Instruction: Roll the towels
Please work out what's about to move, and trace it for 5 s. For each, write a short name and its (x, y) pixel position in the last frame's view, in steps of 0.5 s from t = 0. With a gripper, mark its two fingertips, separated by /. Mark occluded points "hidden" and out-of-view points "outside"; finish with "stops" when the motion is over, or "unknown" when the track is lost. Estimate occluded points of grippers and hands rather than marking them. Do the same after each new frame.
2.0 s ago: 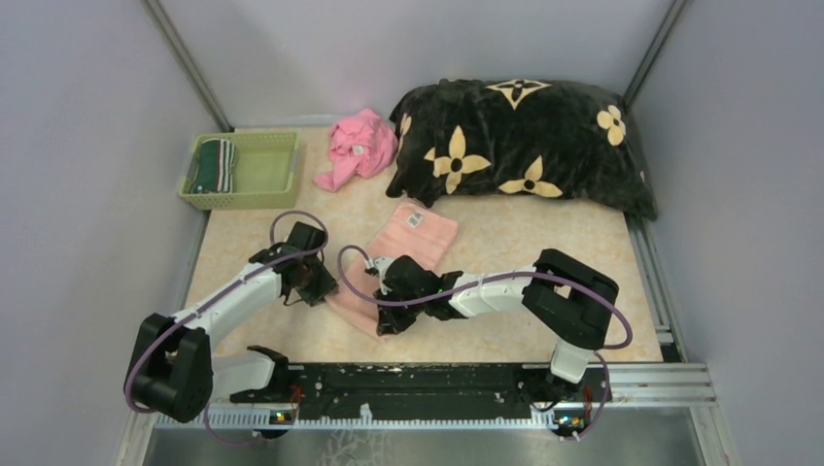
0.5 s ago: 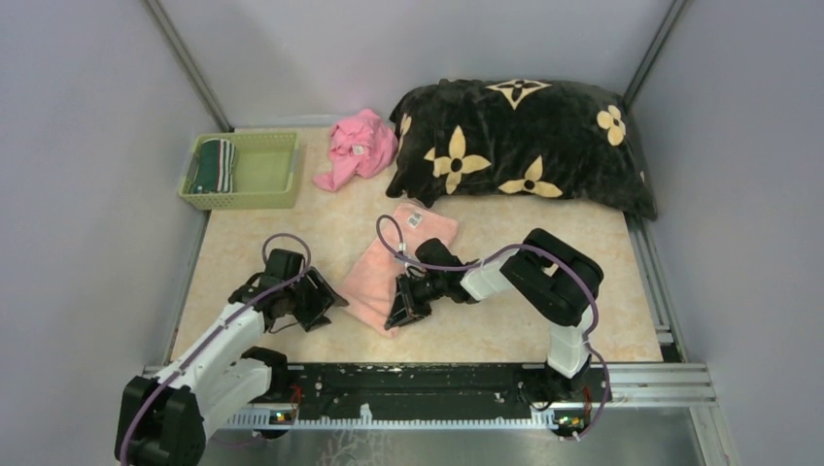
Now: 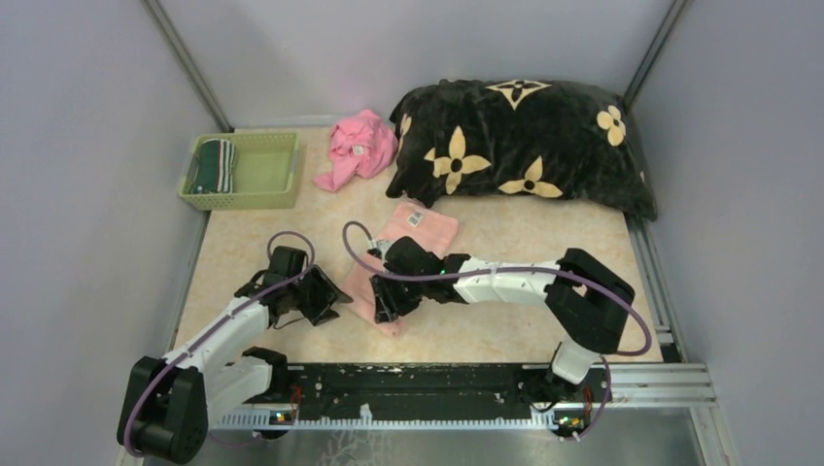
robot's left gripper: (338, 313)/(350, 299) (340, 312)/(352, 298) (340, 312)/(352, 298) (341, 310)/(354, 295) (323, 311)/(342, 293) (319, 301)/(342, 280) (331, 305)/(350, 287) (343, 294)/(350, 288) (324, 297)/(344, 280) (322, 303)/(342, 283) (339, 302)/(350, 290)

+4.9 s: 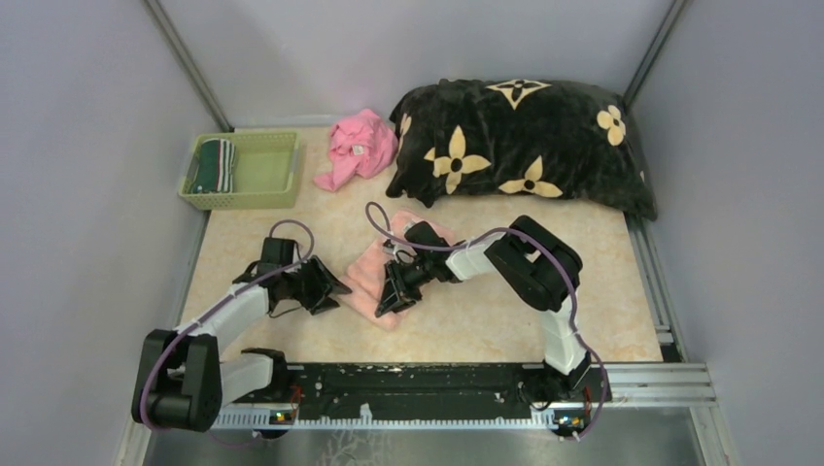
robot's left gripper: (338, 303)/(349, 291) (341, 300)/(351, 289) (341, 300)/(351, 288) (340, 300)/(352, 285) (327, 303)/(346, 283) (321, 301)/(342, 281) (338, 295)/(351, 281) stops
robot's right gripper: (378, 314)/(382, 315) (379, 310)/(391, 302) (369, 316)/(379, 302) (379, 316)/(387, 303) (376, 315)/(379, 311) (372, 312)/(375, 311) (374, 310)/(377, 310) (385, 300)/(395, 296) (366, 313)/(380, 296) (374, 320)/(386, 301) (385, 309)/(389, 304)

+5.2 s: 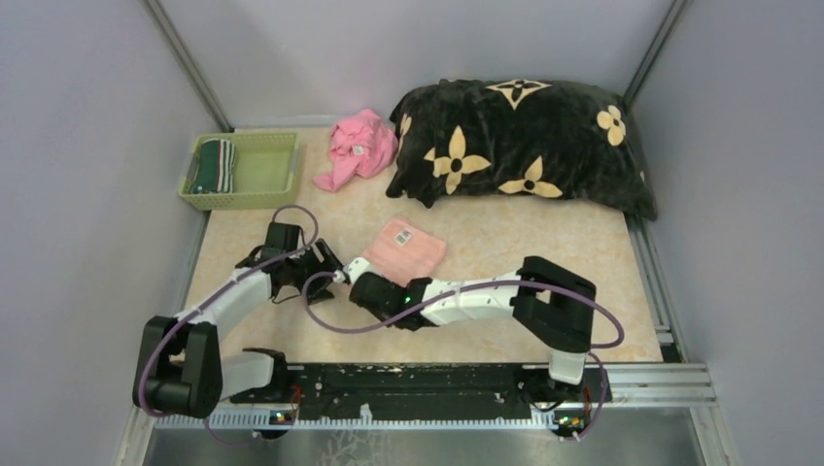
peach towel: (391, 270) (388, 274) (388, 275) (388, 275) (388, 275) (388, 275) (382, 279) (376, 282) stops
robot's right gripper: (385, 307)/(387, 306) (380, 308)/(382, 308) (382, 308)/(383, 308) (388, 304)/(399, 298) (369, 316)/(384, 294) (383, 312)/(393, 296) (380, 307)/(385, 301) (370, 313)/(374, 311) (370, 313)/(373, 311) (378, 312)/(393, 296) (366, 322)/(378, 297)

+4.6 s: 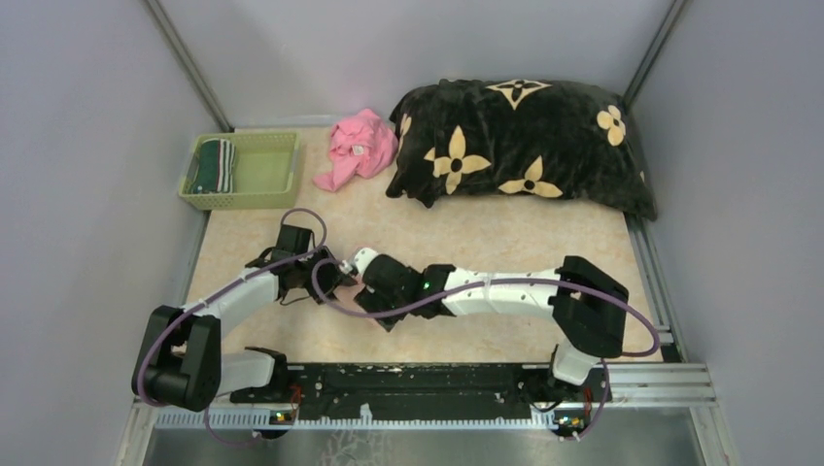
peach towel: (373, 283) (372, 283) (371, 282) (360, 285) (356, 292) (361, 289) (364, 285) (363, 284) (360, 284) (356, 293) (353, 304)
robot's left gripper: (342, 295)/(354, 284) (343, 294)/(354, 284) (341, 292)/(355, 278) (320, 287)/(343, 265) (324, 299)/(341, 283) (340, 289)/(351, 278) (347, 284)/(359, 274) (348, 282)/(360, 272) (340, 279)/(361, 262) (329, 293)/(352, 273) (338, 308)/(357, 286)
robot's right gripper: (379, 317)/(394, 297) (370, 322)/(381, 298) (375, 311)/(380, 301) (364, 309)/(368, 304) (363, 316)/(367, 314) (376, 306)/(392, 291) (363, 315)/(377, 289) (371, 315)/(382, 293) (371, 304)/(377, 296) (361, 307)/(366, 303) (359, 313)/(363, 312)

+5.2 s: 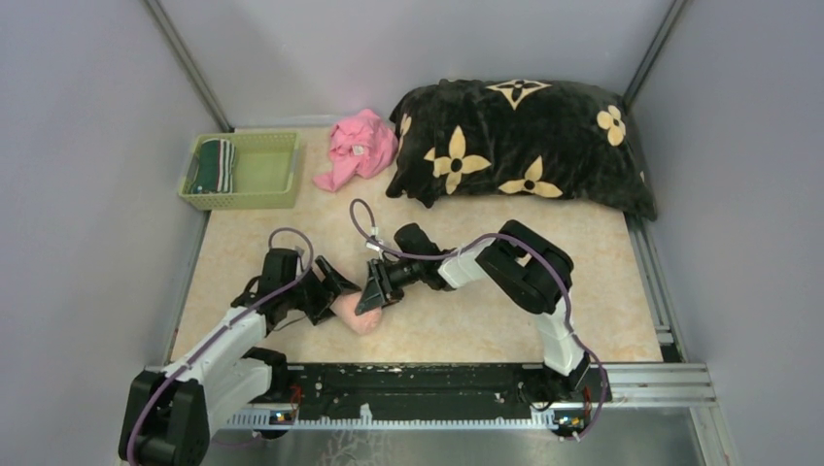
peach towel: (354, 306) (358, 297) (333, 238) (297, 172) (266, 155) (255, 166) stops
robot's left gripper: (342, 309)/(360, 289) (356, 301)/(368, 289) (339, 257)/(353, 246) (293, 177)/(310, 171) (260, 164)/(275, 159) (246, 181)/(262, 177) (226, 177)/(250, 179) (221, 174)/(252, 177) (224, 176)/(256, 177) (224, 172)/(256, 172) (224, 167)/(257, 165)
robot's right gripper: (358, 314)/(363, 314) (362, 311)/(366, 314) (381, 304)/(396, 305) (410, 310)/(429, 302) (418, 317)/(436, 307) (415, 313)/(434, 304) (413, 310)/(433, 301) (415, 309)/(436, 300) (418, 308)/(439, 299) (419, 307)/(440, 298) (421, 298)/(443, 287)

